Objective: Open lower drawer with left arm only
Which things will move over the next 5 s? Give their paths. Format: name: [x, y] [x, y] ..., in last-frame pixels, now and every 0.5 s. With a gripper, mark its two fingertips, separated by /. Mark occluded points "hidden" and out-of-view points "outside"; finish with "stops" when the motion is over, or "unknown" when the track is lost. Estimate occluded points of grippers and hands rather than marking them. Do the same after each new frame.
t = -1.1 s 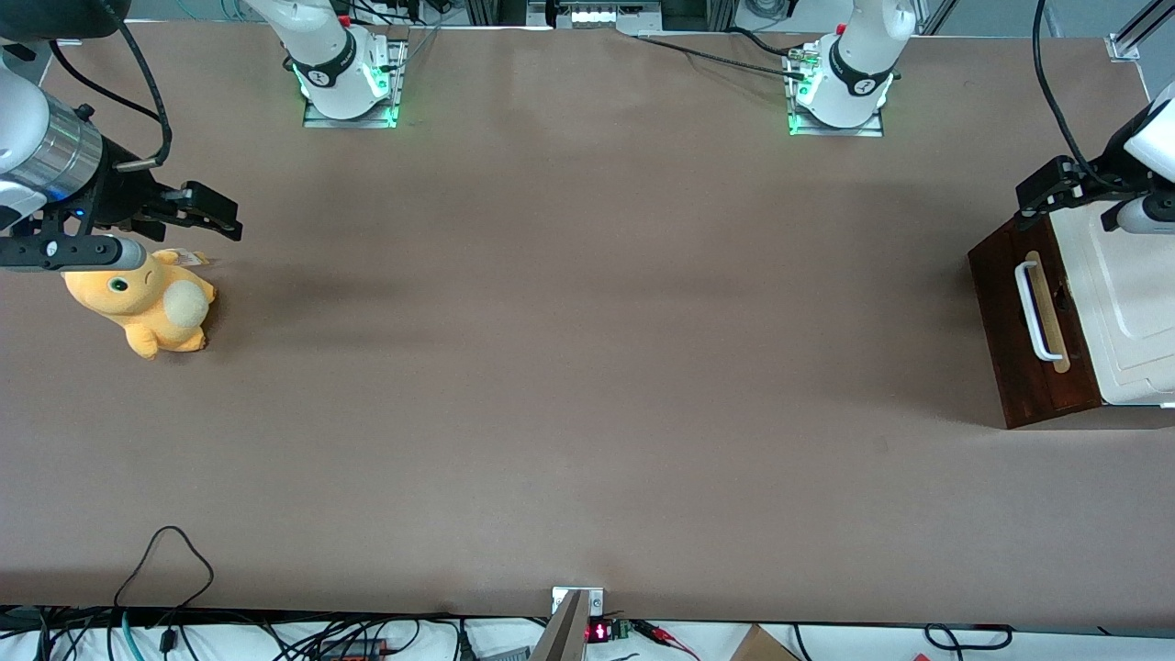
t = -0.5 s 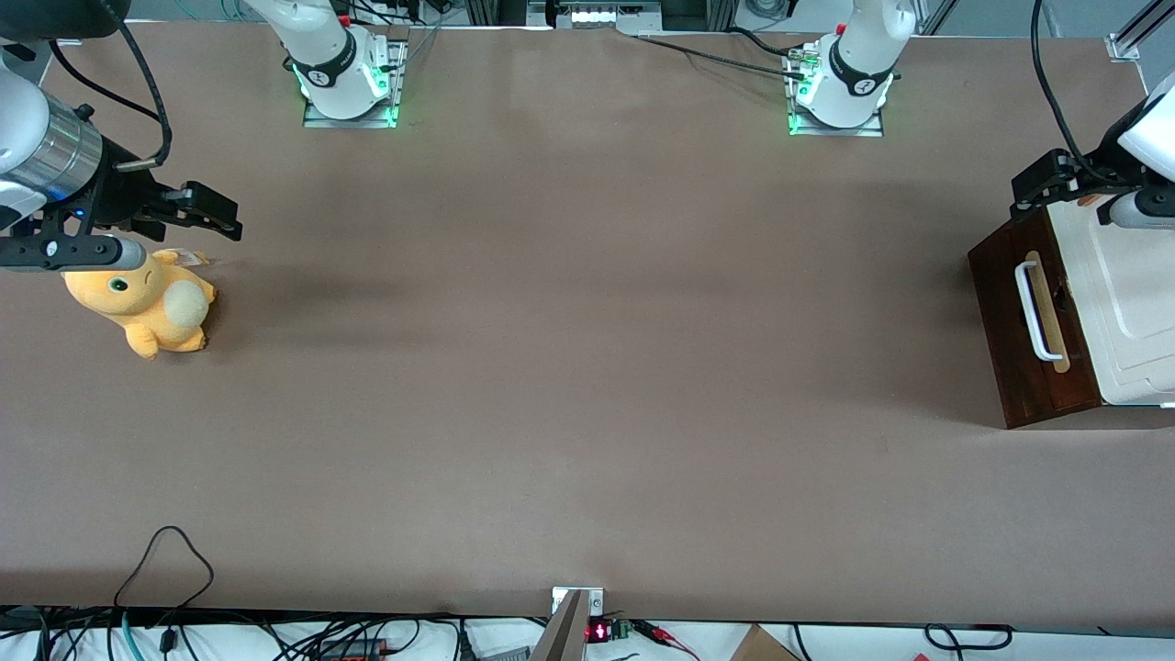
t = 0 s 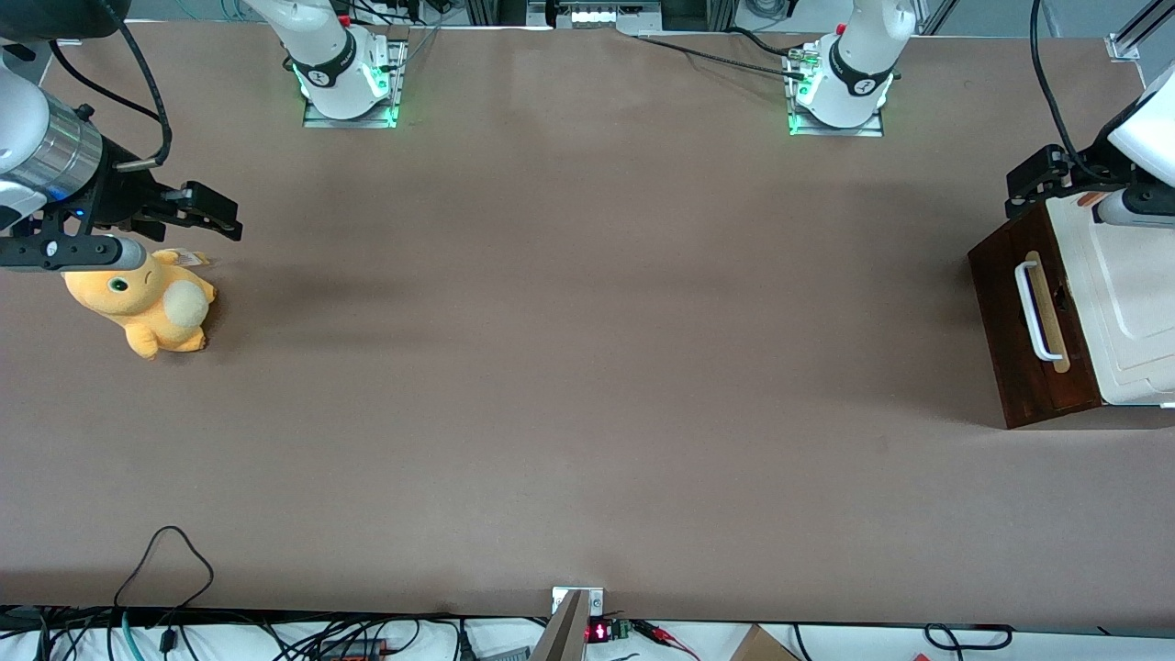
gripper: [1011, 212]/[1092, 216] [1008, 212]/[1089, 218] [1002, 235]/[1087, 219] [983, 245]/[1048, 221] [987, 263]/[1039, 247] [988, 265]/[1038, 258] [979, 278]/[1022, 269] [1017, 292]/[1055, 284] [1026, 293]/[1052, 287] [1032, 299]/[1056, 294] [1025, 306]/[1048, 301]

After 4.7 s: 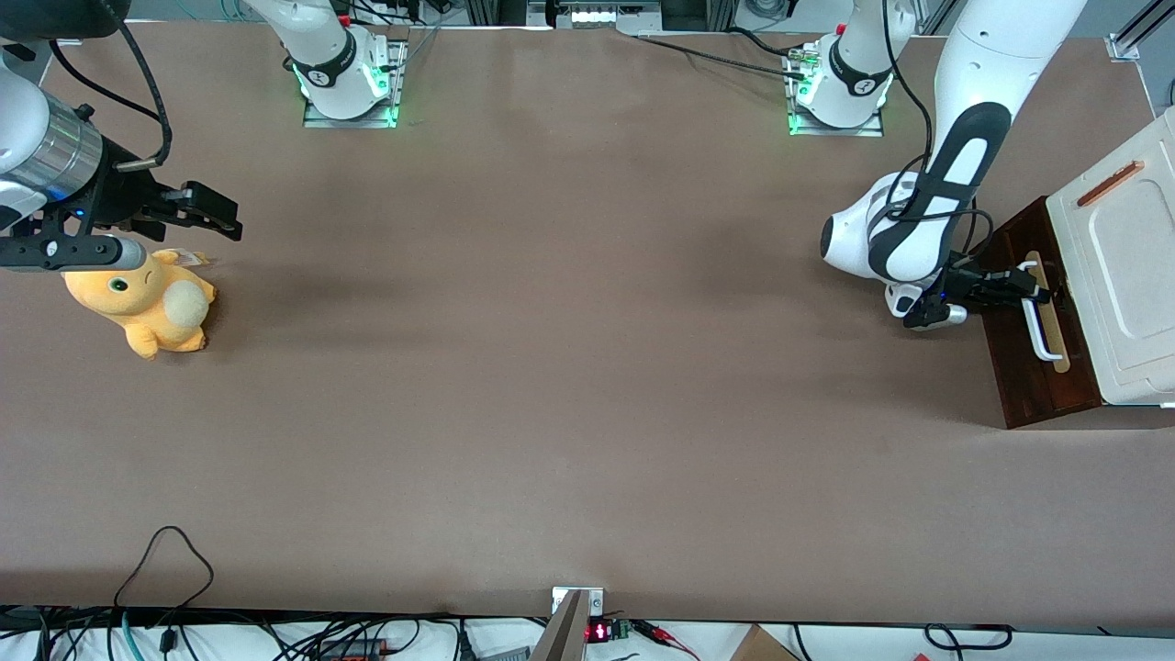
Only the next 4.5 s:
wooden drawer with white handle: [1057, 312] [1057, 312] [1057, 312] [1055, 312] [1046, 312] [1015, 314] [1005, 314] stops
gripper: [1028, 303]/[1050, 298] [1026, 306]/[1048, 301] [1031, 306]/[1050, 301] [1040, 304]/[1048, 302] [1030, 306]/[1038, 304] [958, 312]/[966, 310] [929, 317]/[946, 313] [895, 310]/[939, 297] [851, 287]/[907, 272] [897, 247]/[973, 241]

